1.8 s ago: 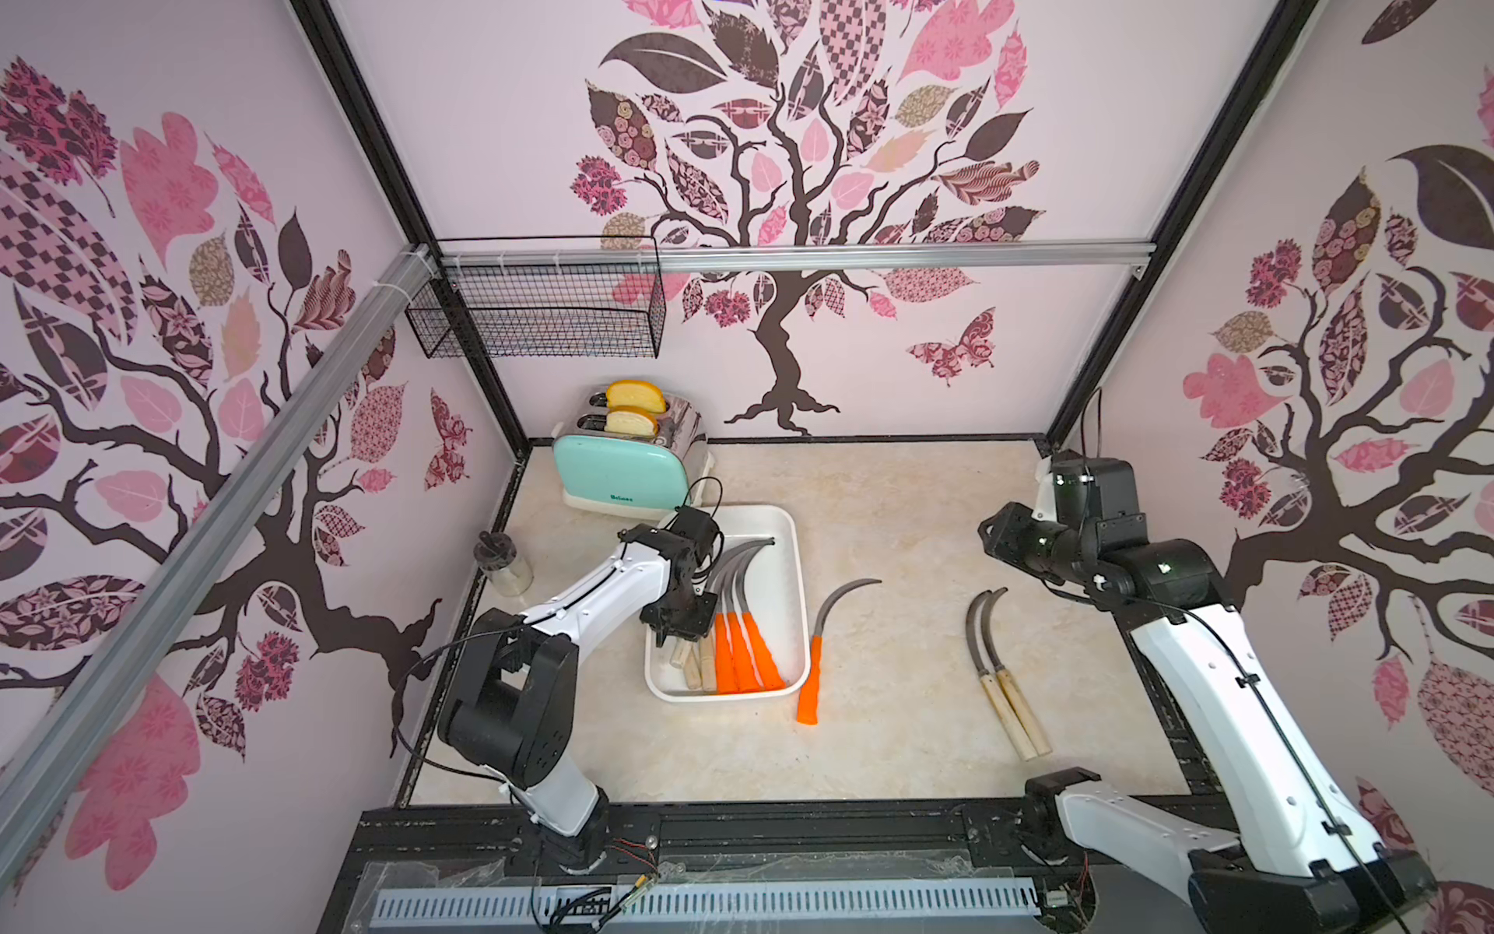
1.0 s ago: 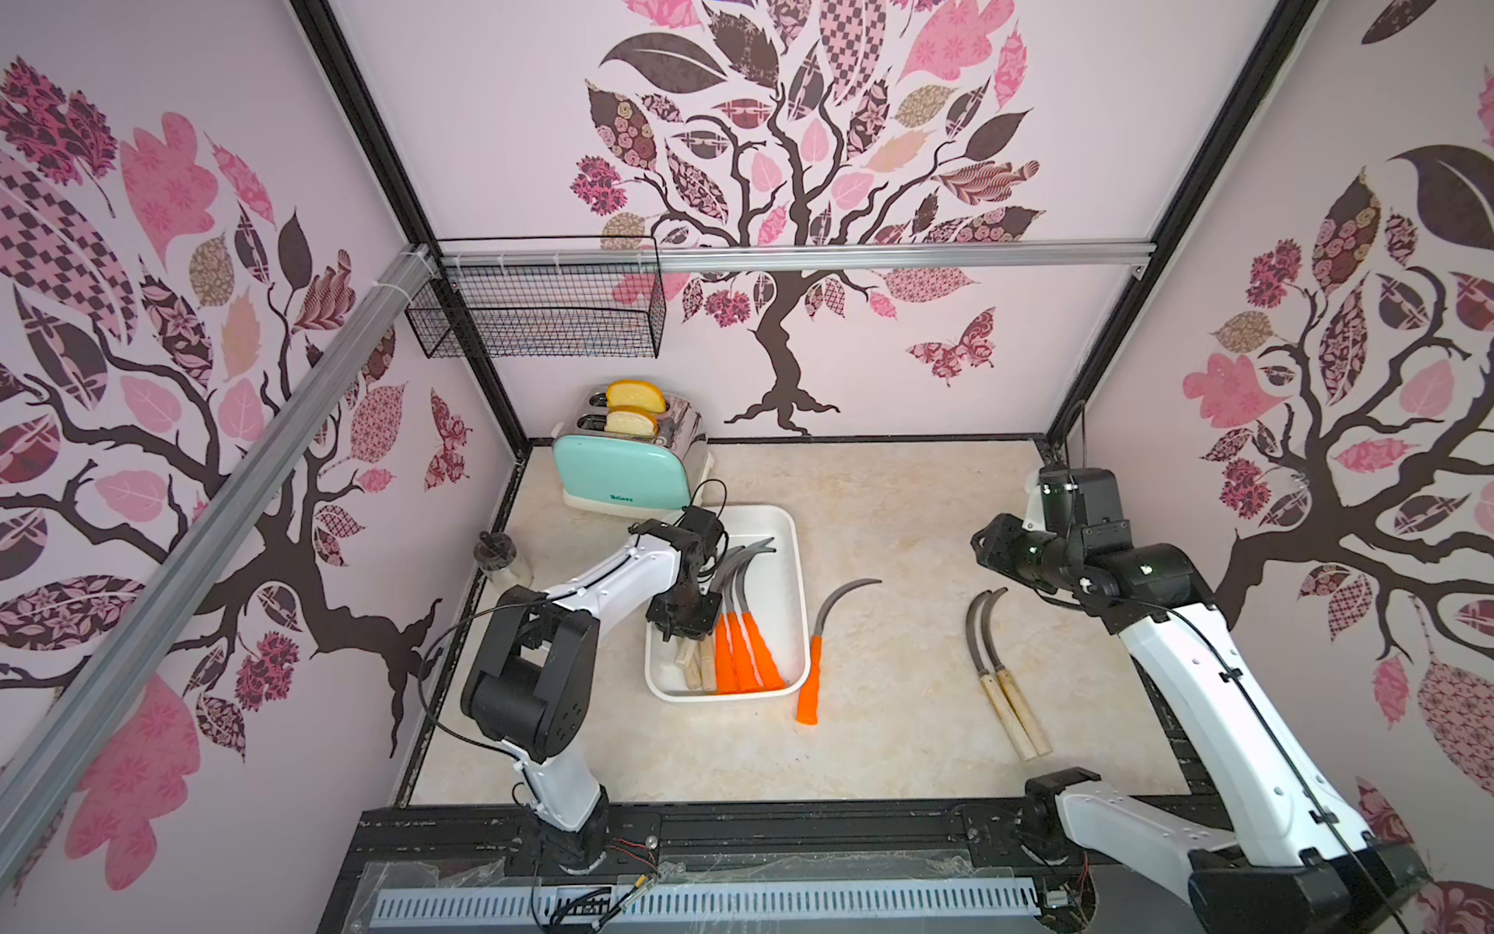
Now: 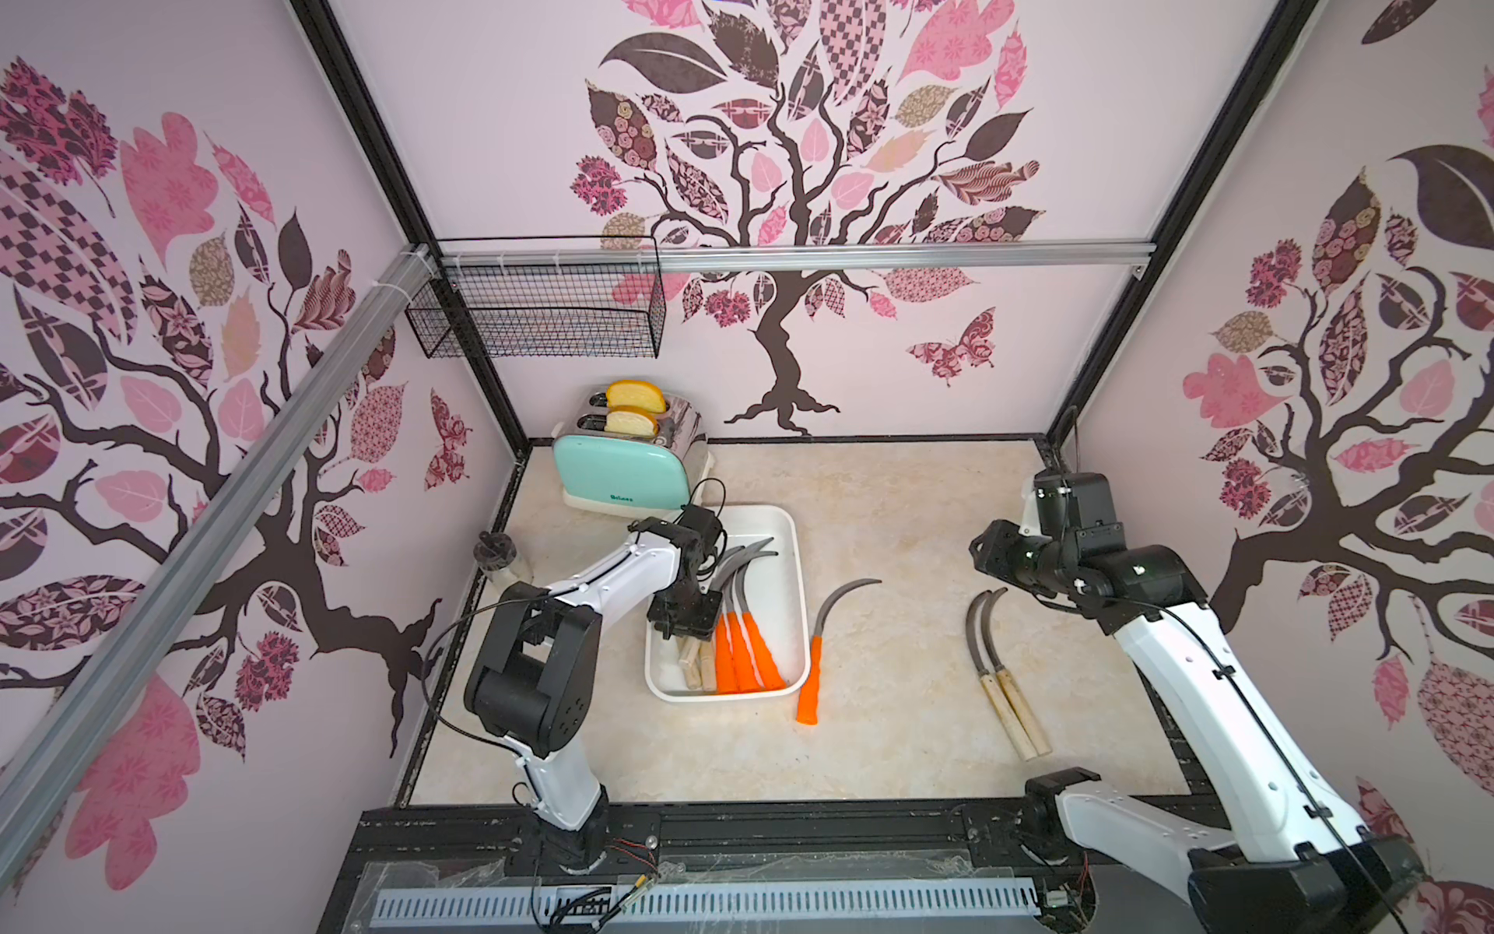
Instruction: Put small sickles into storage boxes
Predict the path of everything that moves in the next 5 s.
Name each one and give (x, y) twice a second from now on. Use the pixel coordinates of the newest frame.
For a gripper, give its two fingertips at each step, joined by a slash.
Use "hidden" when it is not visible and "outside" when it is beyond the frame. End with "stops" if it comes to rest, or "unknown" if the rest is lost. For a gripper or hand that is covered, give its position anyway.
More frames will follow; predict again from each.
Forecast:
robot's left gripper: (682, 633)/(708, 638) (690, 583)/(720, 589) (689, 533)/(734, 546) (695, 539)/(738, 551) (692, 544)/(736, 555) (680, 540)/(725, 550) stops
robot's right gripper: (972, 544)/(996, 555) (963, 572)/(989, 583) (947, 619)/(973, 629) (962, 649)/(990, 658) (940, 657)/(969, 666) (844, 677)/(873, 679) (812, 696)/(841, 695) (800, 705)/(829, 702) (803, 705)/(833, 702) (811, 691)/(840, 688) (803, 685)/(831, 681)

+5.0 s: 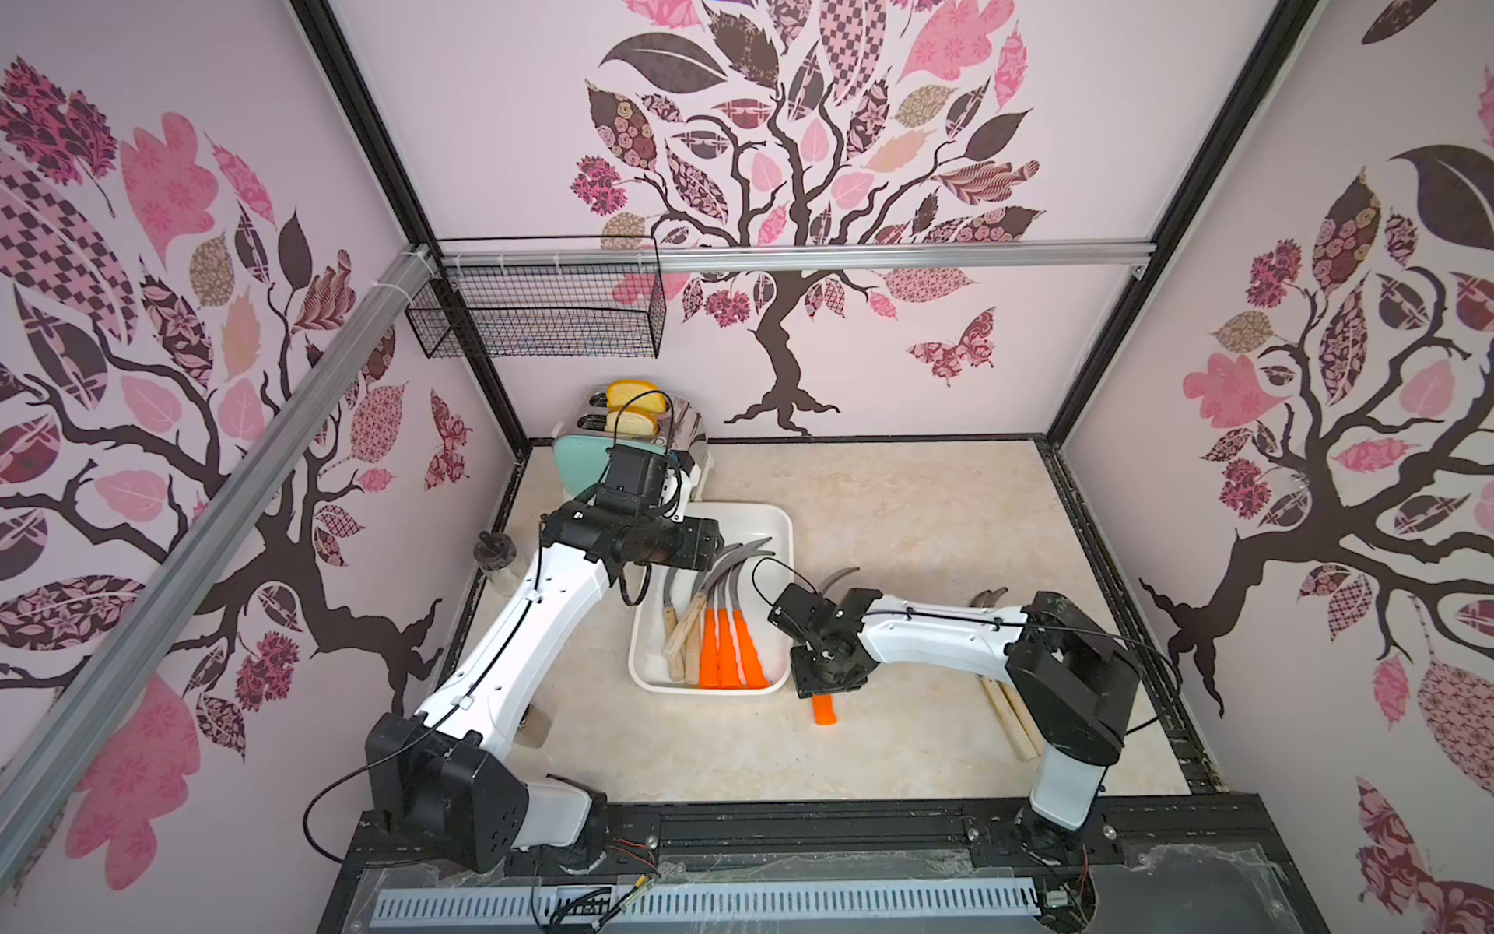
orange-handled sickle: (824, 649) (824, 649) (826, 647) (826, 647) (832, 640) (839, 632) (836, 612) (832, 588) (810, 573) (768, 573) (744, 588)
robot's left gripper: (676, 538)/(721, 545) (676, 538)/(721, 545) (677, 538)/(722, 545) (677, 536)/(722, 543) (677, 536)/(722, 543) (677, 532)/(722, 539) (675, 531)/(720, 538) (671, 527)/(717, 534) (643, 515)/(691, 519) (603, 514)/(650, 509) (605, 518)/(652, 512)
robot's right gripper: (803, 685)/(831, 681) (808, 683)/(832, 680) (814, 685)/(834, 683) (817, 685)/(833, 684) (821, 683)/(836, 681) (830, 669)/(846, 668) (835, 662)/(851, 661) (828, 626)/(844, 625) (810, 594)/(826, 593) (755, 610)/(771, 609) (731, 614)/(747, 613)

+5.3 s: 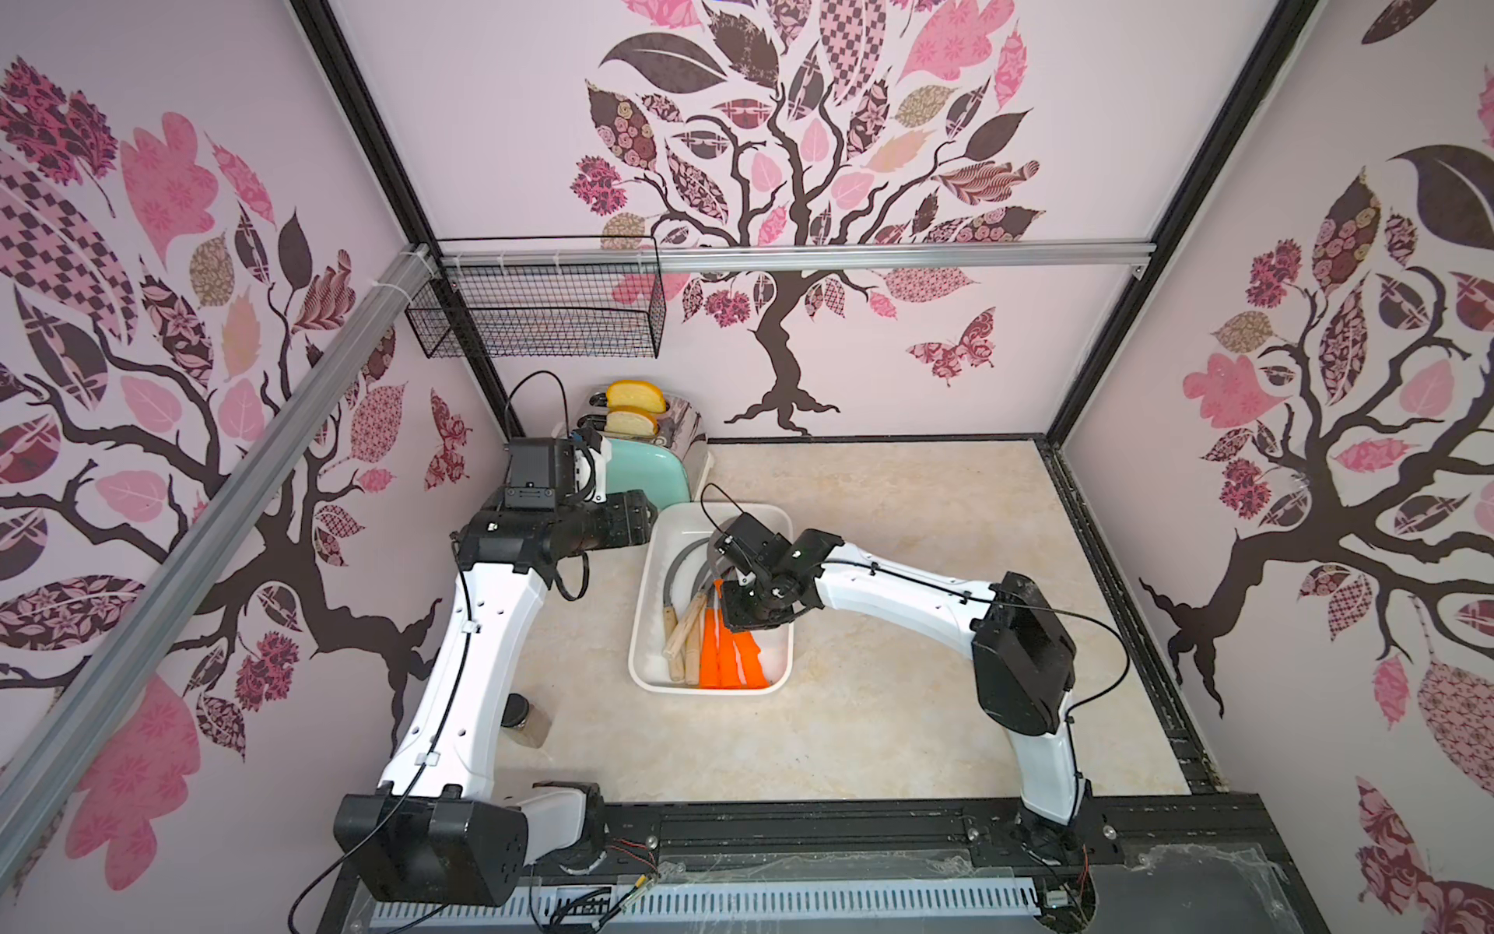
robot's left gripper: (608, 518)/(655, 513) (610, 518)/(657, 513) (612, 517)/(658, 513) (612, 517)/(658, 513) (613, 516)/(658, 513) (612, 511)/(658, 507) (613, 505)/(659, 502) (625, 498)/(671, 497) (663, 500)/(706, 507) (667, 512)/(710, 518) (670, 515)/(712, 521)
robot's right gripper: (727, 620)/(742, 619) (723, 625)/(738, 624) (722, 633)/(737, 632) (720, 633)/(735, 632) (723, 639)/(738, 637) (713, 625)/(736, 623) (755, 589)/(779, 586) (934, 568)/(963, 577) (953, 641)/(985, 651) (961, 654)/(995, 664) (961, 667)/(995, 678)

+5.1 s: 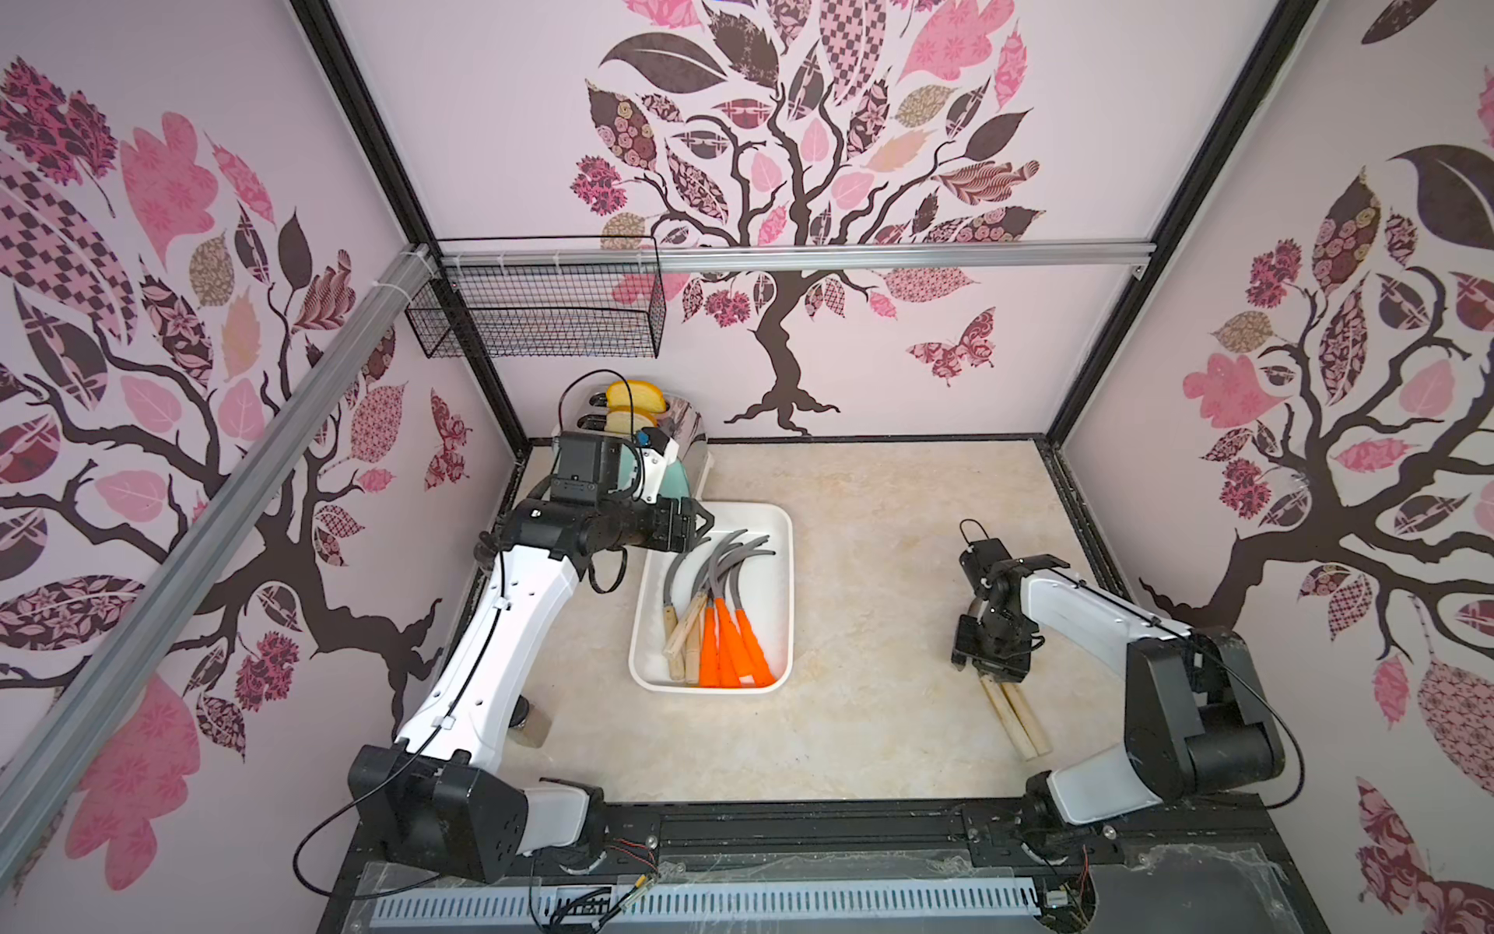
wooden-handled sickle: (994, 679) (987, 681) (972, 683) (958, 684) (948, 684) (943, 684) (941, 684) (941, 684) (926, 667) (915, 643) (900, 600)
robot's right gripper: (960, 668)/(995, 679) (958, 672)/(992, 682) (949, 673)/(977, 682) (928, 679)/(953, 685) (927, 690)/(951, 696) (925, 698)/(947, 704) (926, 701)/(943, 705) (927, 700)/(940, 704) (912, 685)/(925, 688) (899, 662)/(911, 665) (883, 616)/(895, 619)

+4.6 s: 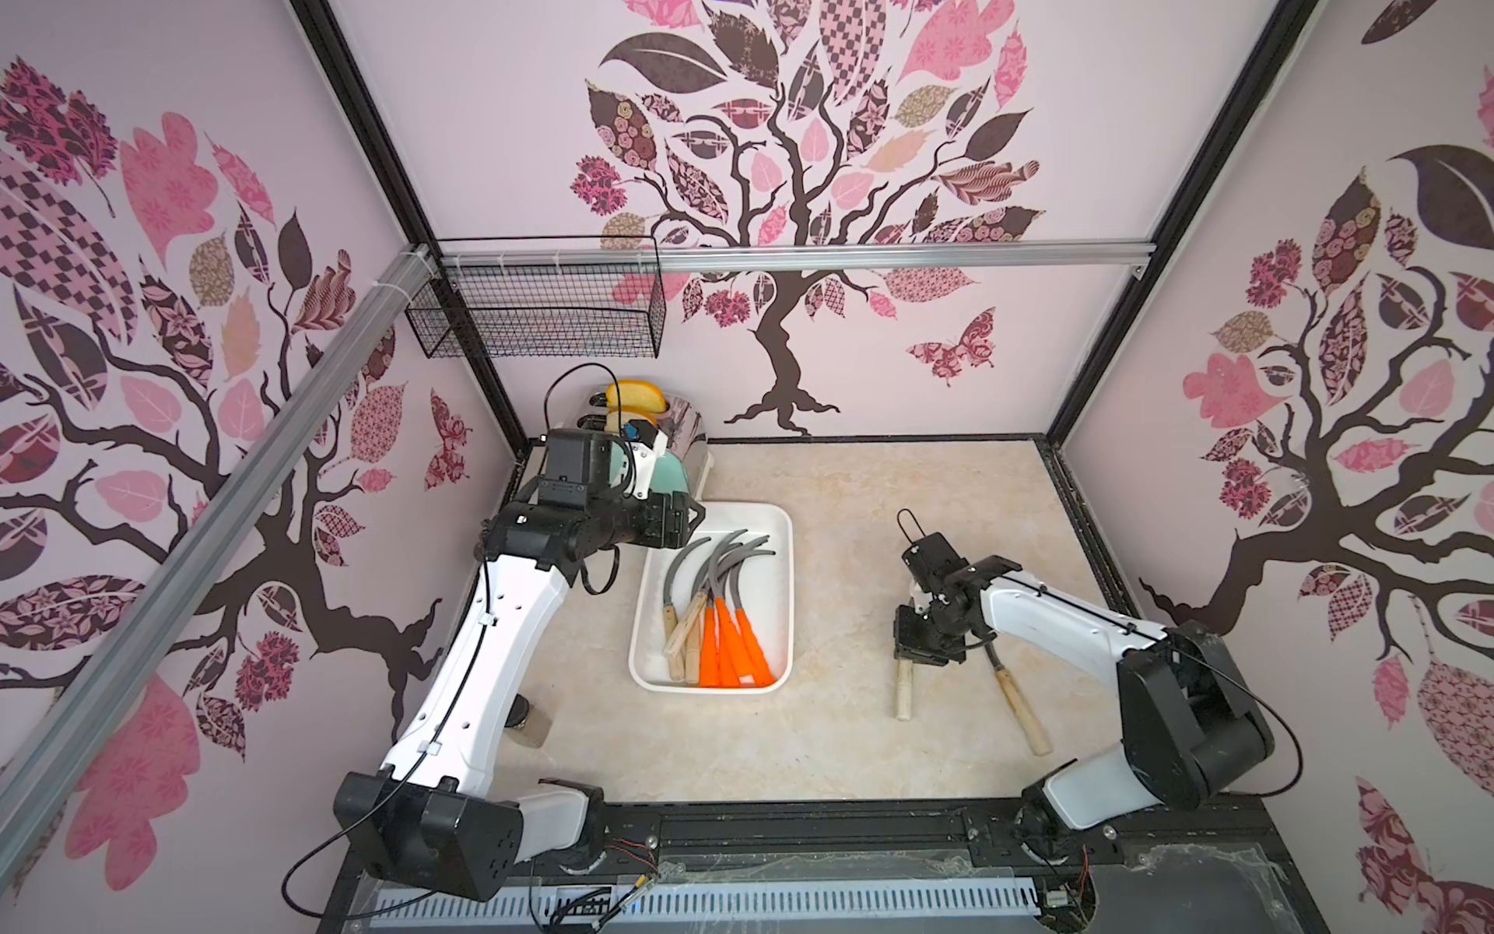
wooden-handled sickle: (913, 637) (896, 591) (860, 567) (803, 557) (762, 566) (752, 577) (745, 574) (740, 577) (740, 591) stops
robot's right gripper: (896, 656)/(909, 660) (880, 607)/(892, 611) (852, 578)/(864, 581) (788, 571)/(800, 573) (739, 580)/(751, 580) (736, 590)/(748, 589) (728, 586)/(740, 586) (726, 591)/(737, 590) (725, 604)/(737, 603) (726, 609)/(738, 608) (724, 617)/(735, 616)

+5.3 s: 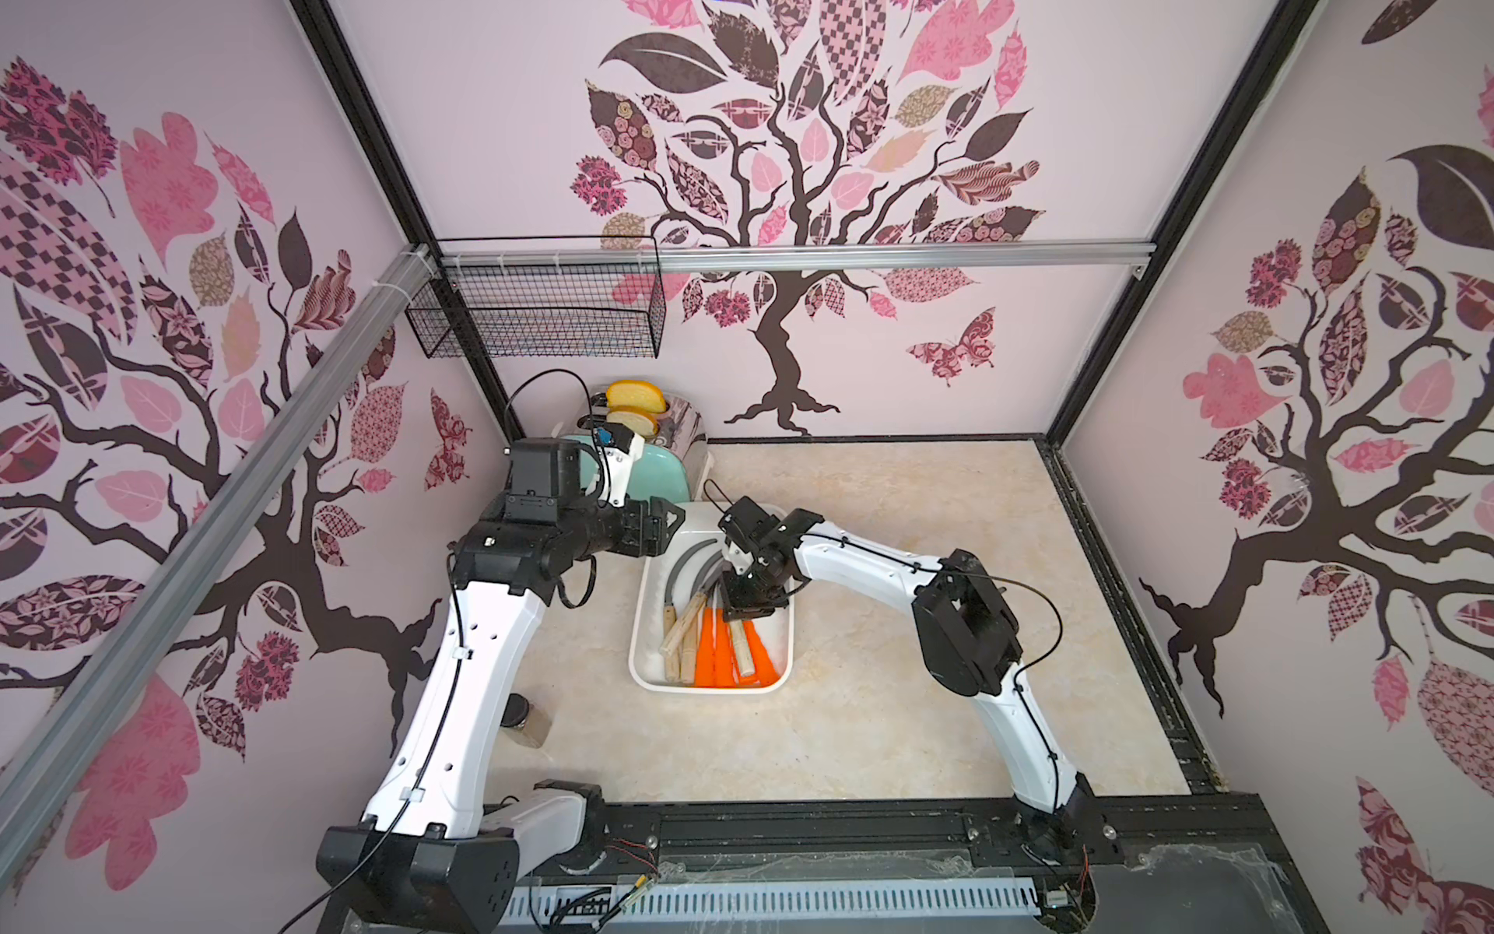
robot's left gripper: (638, 508)/(683, 515) (638, 508)/(684, 515) (638, 506)/(683, 514) (636, 504)/(682, 512) (669, 511)/(712, 529) (674, 512)/(717, 531) (681, 519)/(722, 536) (682, 533)/(722, 550) stops
robot's right gripper: (725, 618)/(736, 617) (722, 618)/(738, 616) (723, 605)/(742, 602) (772, 541)/(793, 537) (859, 509)/(919, 513) (939, 559)/(998, 578) (956, 605)/(1016, 630) (965, 642)/(1023, 672) (966, 644)/(1022, 675) (964, 651)/(1020, 683) (955, 660)/(1003, 690)

